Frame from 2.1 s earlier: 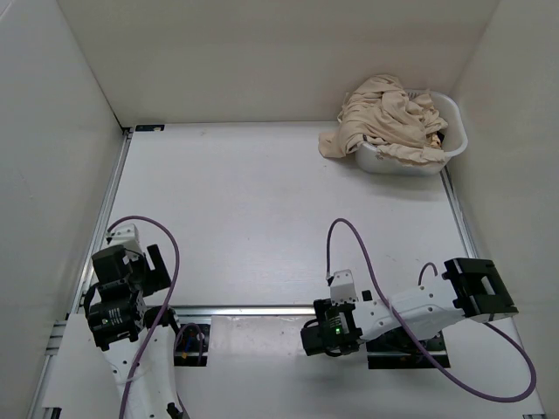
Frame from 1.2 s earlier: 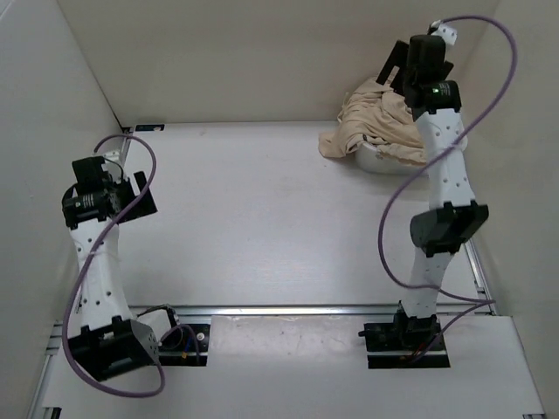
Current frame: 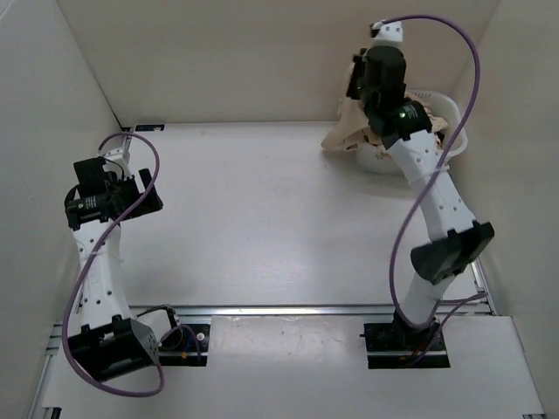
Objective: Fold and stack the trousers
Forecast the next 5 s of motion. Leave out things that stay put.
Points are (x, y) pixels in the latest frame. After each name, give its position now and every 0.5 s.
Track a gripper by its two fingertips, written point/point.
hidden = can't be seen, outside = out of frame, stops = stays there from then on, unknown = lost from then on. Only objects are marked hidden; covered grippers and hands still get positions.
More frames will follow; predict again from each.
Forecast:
beige drawstring trousers: (363, 113) (289, 216) (290, 243) (290, 246) (291, 241) (292, 235) (293, 229) (293, 229) (293, 229) (293, 230) (293, 234)
robot's left gripper: (131, 211)/(160, 202) (124, 193)/(155, 186) (162, 213)/(187, 209) (243, 218)/(265, 228) (249, 238)/(250, 238) (200, 250)/(204, 251) (167, 251)/(169, 251) (264, 225)/(278, 239) (312, 267)/(320, 280) (309, 272)/(309, 272) (196, 274)/(196, 274)
robot's right gripper: (356, 76)/(356, 76) (317, 129)/(317, 129) (318, 185)/(342, 184) (325, 293)/(348, 294) (334, 278)/(334, 278) (325, 174)/(335, 175) (370, 228)/(391, 235) (368, 245)/(382, 255) (374, 242)/(384, 253) (382, 250)/(382, 250) (408, 249)/(408, 249)

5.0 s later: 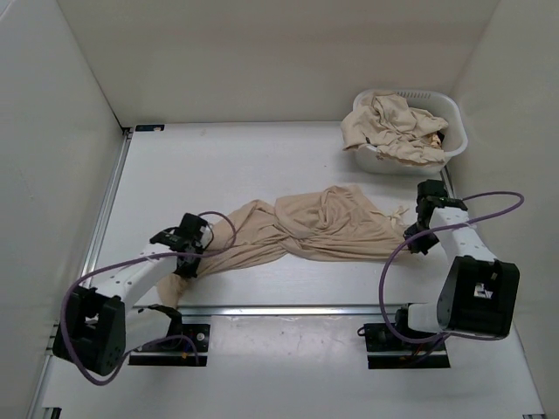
beige drawstring trousers: (293, 234) (299, 239) (297, 239) (297, 239) (292, 237) (296, 222) (297, 223) (297, 223) (297, 222) (294, 237) (294, 247)
robot's left gripper: (185, 274)/(185, 274) (145, 246)/(146, 246) (127, 230)/(148, 222) (131, 237)/(153, 229) (140, 201)/(140, 201) (136, 156)/(161, 152) (143, 193)/(169, 189) (166, 177)/(188, 175) (166, 180)/(166, 180) (98, 194)/(99, 194) (114, 235)/(118, 234)
robot's right gripper: (414, 251)/(414, 251) (439, 257)/(439, 257) (438, 257)/(438, 257) (439, 257)/(439, 257) (438, 258)/(438, 258) (434, 257)/(434, 257) (432, 254)/(432, 254) (429, 261)/(429, 261) (444, 245)/(444, 245) (449, 255)/(449, 255) (447, 258)/(447, 258)

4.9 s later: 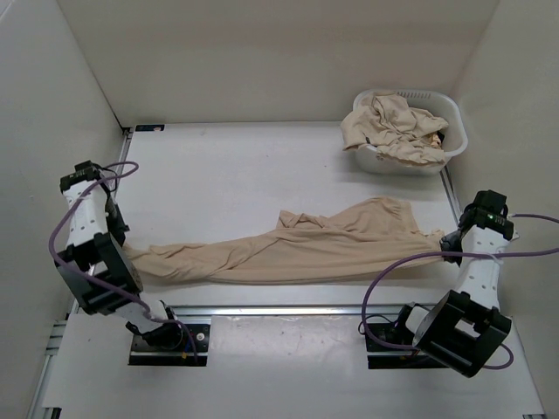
beige drawstring trousers: (295, 248) (292, 244) (292, 243) (292, 242) (286, 240) (286, 239) (286, 240) (286, 240) (287, 243) (288, 264) (288, 273)
robot's left gripper: (118, 251)/(119, 251) (100, 232)/(120, 223) (116, 256)/(131, 247) (129, 251)/(129, 251) (78, 217)/(78, 217) (120, 202)/(120, 202) (106, 211)/(128, 203) (121, 258)/(141, 248) (121, 246)/(121, 246) (99, 276)/(99, 276) (101, 312)/(109, 304)
robot's right gripper: (447, 258)/(447, 258) (444, 261)/(444, 261) (442, 263)/(442, 263) (442, 264)/(442, 264) (457, 255)/(457, 255) (461, 250)/(461, 250) (461, 249)/(461, 249) (455, 252)/(455, 252) (459, 248)/(459, 248) (463, 263)/(463, 263) (458, 284)/(464, 300)

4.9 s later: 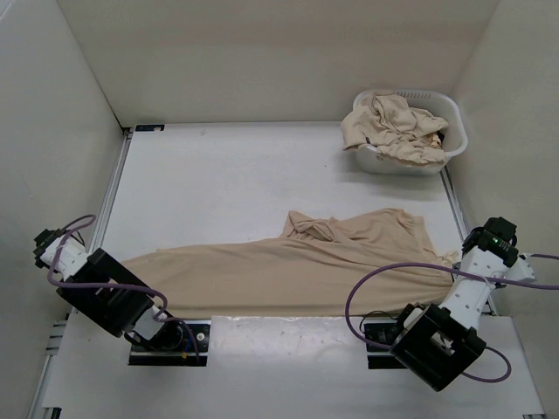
beige drawstring trousers: (288, 273) (288, 273) (288, 273) (288, 273) (290, 266) (288, 266) (288, 266) (286, 264) (282, 261) stops
robot's left gripper: (106, 305)/(106, 305) (70, 294)/(91, 274) (125, 289)/(148, 277) (127, 291)/(150, 280) (126, 287)/(150, 280) (121, 280)/(149, 273) (209, 201)/(234, 209) (236, 225)/(240, 227) (171, 190)/(172, 190) (155, 224)/(158, 224) (153, 239)/(161, 239)
robot's right gripper: (459, 289)/(461, 294) (411, 223)/(433, 237) (304, 211)/(326, 208) (303, 224)/(304, 224) (341, 185)/(341, 185) (320, 183)/(342, 187) (395, 212)/(417, 225) (413, 256)/(430, 274) (413, 263)/(428, 281) (415, 260)/(430, 278) (415, 213)/(426, 230)

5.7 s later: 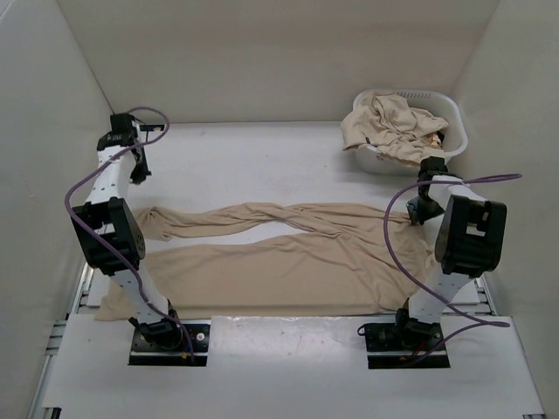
beige drawstring trousers: (279, 263) (279, 264) (279, 264) (279, 264) (279, 264) (279, 264) (278, 265) (278, 265) (279, 260) (280, 261) (278, 274)
robot's left gripper: (138, 182)/(138, 182) (139, 211)/(156, 208) (128, 211)/(148, 206) (136, 211)/(148, 207) (134, 191)/(134, 191) (140, 238)/(140, 238) (102, 223)/(125, 214) (121, 230)/(137, 224) (123, 208)/(123, 208) (94, 190)/(94, 190) (95, 258)/(95, 258)
robot's right gripper: (415, 222)/(415, 222) (426, 224)/(426, 224) (426, 228)/(426, 228) (429, 229)/(429, 229) (434, 225)/(434, 225) (437, 228)/(437, 228) (437, 230)/(437, 230) (436, 230)/(436, 230) (443, 214)/(443, 214) (455, 213)/(455, 213) (449, 262)/(449, 262)

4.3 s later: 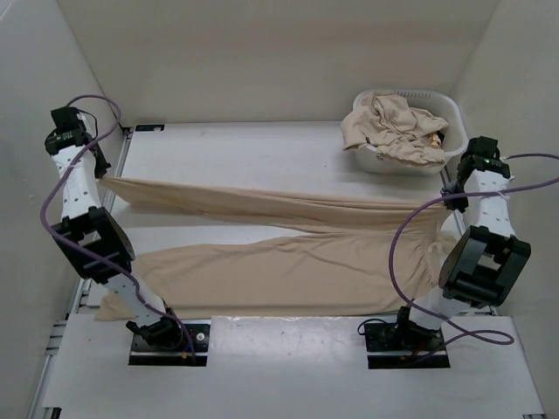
beige drawstring trousers: (281, 253) (278, 270) (277, 275) (275, 279) (275, 280) (275, 280) (275, 278) (279, 253) (281, 238) stops
robot's left gripper: (99, 177)/(99, 177) (91, 240)/(91, 240) (75, 253)/(75, 253) (63, 258)/(63, 258) (81, 287)/(82, 286) (61, 273)/(80, 254) (128, 288)/(149, 280) (127, 251)/(147, 249) (127, 238)/(151, 234) (90, 257)/(111, 245) (95, 257)/(117, 244)
robot's right gripper: (449, 207)/(449, 207) (458, 246)/(458, 246) (450, 268)/(450, 268) (454, 280)/(454, 280) (450, 289)/(456, 312) (441, 251)/(456, 271) (400, 277)/(408, 283) (402, 246)/(409, 250) (403, 225)/(416, 235) (429, 255)/(435, 263) (426, 253)/(432, 262)

